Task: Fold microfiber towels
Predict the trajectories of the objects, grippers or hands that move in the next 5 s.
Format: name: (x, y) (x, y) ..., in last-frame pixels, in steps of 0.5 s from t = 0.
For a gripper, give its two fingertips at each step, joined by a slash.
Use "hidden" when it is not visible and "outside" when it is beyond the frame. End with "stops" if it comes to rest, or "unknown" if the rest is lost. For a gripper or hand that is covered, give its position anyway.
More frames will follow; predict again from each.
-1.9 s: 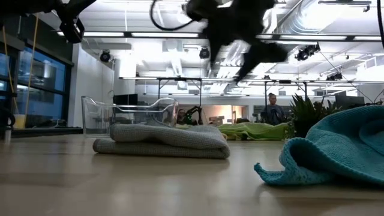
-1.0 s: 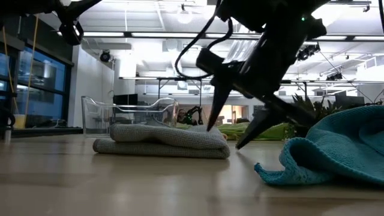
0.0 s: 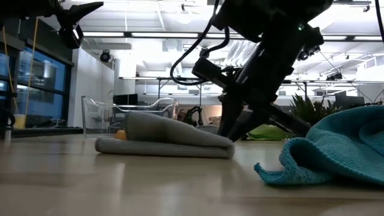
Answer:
grey folded towel: (165, 138) (197, 117) (167, 92) (134, 75) (141, 99) (172, 118) (182, 122) stops
robot's right gripper: (220, 149)/(220, 149) (219, 85)/(219, 85) (178, 37)/(178, 37) (138, 32)/(138, 32) (174, 90)/(174, 90) (203, 107)/(203, 107) (200, 106)/(202, 106) (226, 105)/(241, 106) (242, 68)/(254, 86) (228, 23)/(232, 42) (225, 14)/(229, 33)

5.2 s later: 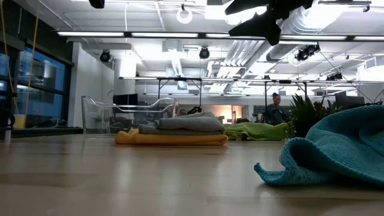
robot's right gripper: (225, 14)/(229, 33) (225, 12)/(229, 33) (313, 16)/(310, 41) outside outside outside outside outside outside outside outside

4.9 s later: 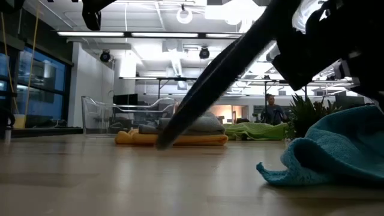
teal microfiber towel: (344, 149) (344, 146) (343, 142) (279, 110) (219, 84) (294, 115) (294, 115) (294, 115) (291, 116) (237, 117) (221, 121)
robot's left gripper: outside outside outside outside outside outside outside (194, 40)/(193, 23) (167, 129)/(163, 122) (56, 146)/(56, 146) (46, 74)/(45, 73)
robot's right gripper: outside outside (364, 107)/(364, 107) (238, 3)/(238, 3) outside (296, 4)/(296, 4) outside outside outside outside (269, 14)/(269, 14)

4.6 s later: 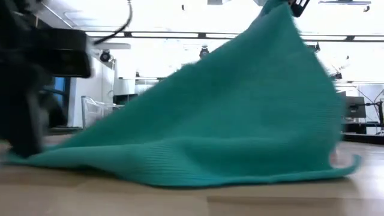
teal microfiber towel: (223, 118) (220, 122) (217, 127) (220, 133) (208, 150) (200, 153) (196, 155) (196, 155) (194, 152) (198, 150) (204, 149)
robot's left gripper: (30, 140)/(30, 140) (57, 75)/(55, 72) (102, 58)/(94, 28) (115, 65)/(104, 38) (116, 70)/(103, 50) (52, 100)/(4, 90) (8, 154)/outside (25, 144)/outside (33, 116)/(32, 114) (63, 62)/(63, 62) (76, 65)/(76, 65)
robot's right gripper: (277, 3)/(277, 3) (270, 14)/(270, 14) (291, 23)/(291, 23) (303, 49)/(303, 49) (296, 84)/(296, 84) (289, 84)/(292, 86) (286, 55)/(295, 63) (289, 49)/(295, 56) (306, 44)/(306, 53) outside outside/(362, 71)

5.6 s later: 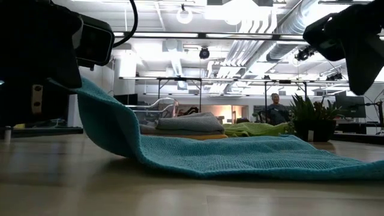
teal microfiber towel: (205, 149) (205, 149) (205, 149) (205, 136) (210, 69) (208, 54) (188, 61) (174, 71) (189, 79) (202, 134) (201, 150)
robot's left gripper: (76, 65)/(76, 65) (75, 65)/(75, 65) (73, 66)/(73, 66) (45, 36)/(45, 36) outside outside outside outside outside outside (10, 87)/(10, 87)
robot's right gripper: outside/(360, 93) outside/(371, 132) outside outside outside outside outside outside outside outside (302, 96)/(302, 96)

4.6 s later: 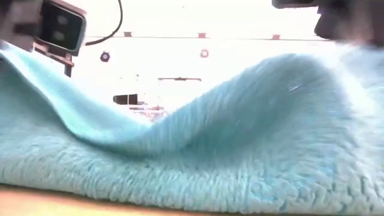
teal microfiber towel: (204, 147) (200, 151) (193, 151) (186, 150) (179, 147) (179, 150) (179, 153) (179, 154) (179, 154) (178, 154) (181, 154)
robot's left gripper: outside (11, 94)/(11, 94) (50, 104)/(50, 104) (68, 98)/(68, 98) (71, 101)/(72, 101) (66, 106)/(70, 102) (62, 96)/(71, 85) (89, 12)/outside outside outside outside
robot's right gripper: (378, 49)/(378, 49) (299, 101)/(299, 101) (289, 114)/(289, 114) (287, 119)/(287, 119) (288, 122)/(288, 122) (282, 119)/(289, 122) (284, 90)/(298, 97) (292, 78)/(310, 95) (297, 112)/(327, 130) (283, 153)/(317, 162) (273, 166)/(303, 171)

